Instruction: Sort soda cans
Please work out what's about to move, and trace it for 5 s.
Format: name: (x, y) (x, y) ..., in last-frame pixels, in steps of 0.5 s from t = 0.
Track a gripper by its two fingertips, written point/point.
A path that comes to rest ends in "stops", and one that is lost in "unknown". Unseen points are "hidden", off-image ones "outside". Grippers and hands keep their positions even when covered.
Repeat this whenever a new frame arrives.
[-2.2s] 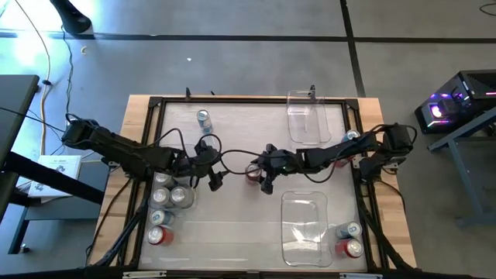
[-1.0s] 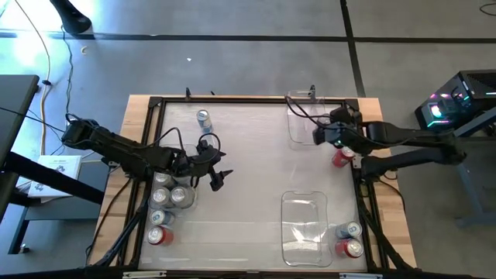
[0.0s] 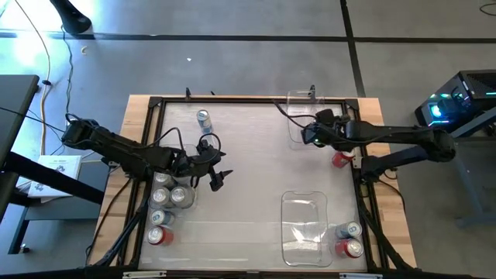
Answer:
robot's right gripper: (311, 124)/(324, 119) (310, 126)/(322, 121) (309, 121)/(322, 118) (309, 119)/(323, 118) (315, 127)/(328, 128) (317, 130)/(329, 130) (316, 134)/(332, 131) (324, 129)/(341, 124) (328, 165)/(344, 157) (340, 156)/(357, 150) (339, 154)/(356, 149)

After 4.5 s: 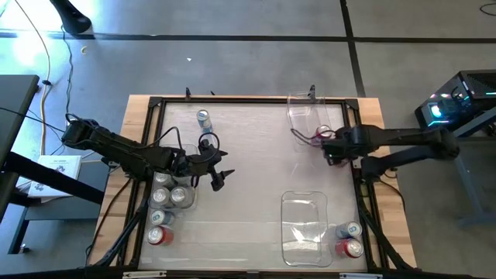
red soda can: (343, 157) (343, 157) (343, 157) (343, 157) (334, 158) (318, 127) (318, 112) (317, 112) (319, 119) (319, 123) (319, 124)
robot's right gripper: (340, 156)/(357, 150) (339, 154)/(356, 149) (338, 153)/(354, 149) (339, 155)/(353, 149) (333, 157)/(346, 151) (320, 124)/(334, 118) (314, 107)/(326, 100) (313, 110)/(324, 102) (316, 118)/(327, 111) (316, 124)/(327, 116) (313, 121)/(325, 112)

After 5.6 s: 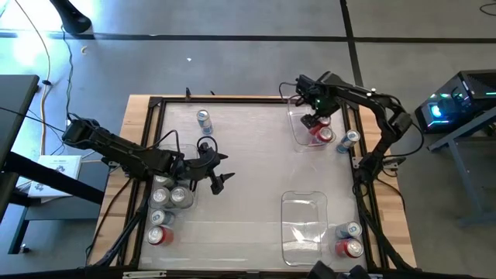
red soda can: (349, 248) (349, 248) (349, 248) (349, 248) (349, 248) (349, 248) (349, 248) (348, 248) (347, 249) (354, 248) (330, 242)
robot's right gripper: (316, 127)/(328, 118) (314, 121)/(328, 112) (317, 135)/(330, 121) (317, 216)/(329, 202) (340, 267)/(360, 259) (347, 251)/(368, 244) (344, 249)/(364, 242) (344, 250)/(364, 243) (343, 251)/(361, 245) (350, 254)/(366, 247) (343, 252)/(360, 244)

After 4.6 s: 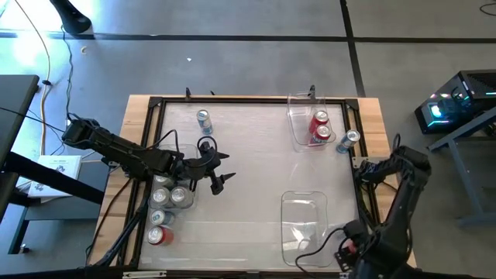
red soda can: (356, 248) (324, 241) (286, 156) (303, 117) (302, 125) stops
robot's left gripper: (230, 157)/(235, 173) (230, 156)/(235, 173) (230, 156)/(235, 173) (229, 156)/(235, 172) (230, 155)/(236, 172) (230, 155)/(236, 172) (229, 152)/(237, 168) (223, 185)/(222, 208) (185, 221)/(187, 242) (142, 247)/(151, 265) (134, 235)/(142, 253)
robot's right gripper: (353, 255)/(371, 248) (328, 241)/(343, 232) (285, 148)/(297, 137) (304, 120)/(315, 111) (299, 127)/(310, 118) (297, 129)/(310, 118) (297, 116)/(311, 103) (267, 145)/(278, 127) (249, 176)/(258, 157) stops

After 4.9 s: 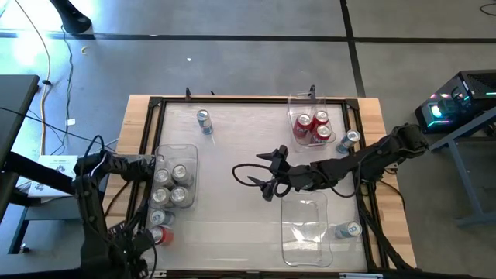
red soda can: (160, 236) (160, 236) (161, 236) (165, 237) (182, 243) (214, 218) (255, 156) (259, 164) (261, 167) stops
robot's left gripper: (133, 239)/(141, 258) (145, 228)/(154, 245) (150, 228)/(160, 244) (155, 229)/(166, 243) (164, 243)/(172, 257) (213, 210)/(217, 228) (250, 147)/(255, 161) (255, 155)/(259, 170) (257, 160)/(259, 176) (255, 158)/(257, 175) (234, 159)/(240, 177)
robot's right gripper: (248, 176)/(256, 156) (247, 180)/(255, 160) (247, 181)/(254, 161) (249, 186)/(255, 166) (258, 189)/(266, 168) (275, 192)/(284, 170) (289, 195)/(301, 175) (286, 187)/(298, 171) (284, 187)/(296, 171) (272, 186)/(283, 169) (255, 169)/(265, 153)

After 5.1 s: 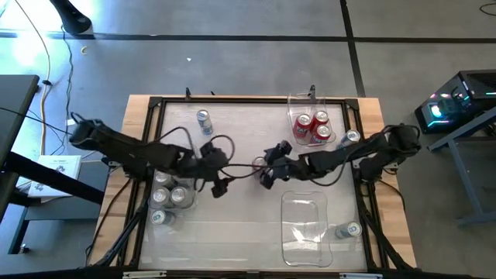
red soda can: (260, 168) (260, 168) (260, 168) hidden hidden hidden (303, 136) stops
robot's left gripper: (229, 159)/(235, 177) (222, 157)/(229, 173) (221, 158)/(229, 174) (221, 158)/(229, 174) (221, 158)/(229, 174) (221, 158)/(229, 174) (221, 159)/(228, 176) (221, 159)/(228, 176) (221, 159)/(228, 176) (221, 159)/(229, 176) (220, 164)/(226, 181)
robot's right gripper: (255, 168)/(264, 152) (254, 172)/(262, 157) (253, 170)/(261, 155) (257, 169)/(265, 155) (264, 167)/(271, 154) (300, 130)/(312, 119) (303, 135)/(313, 126) (299, 141)/(309, 131) (299, 144)/(310, 134) (303, 138)/(315, 126) (320, 192)/(325, 174)

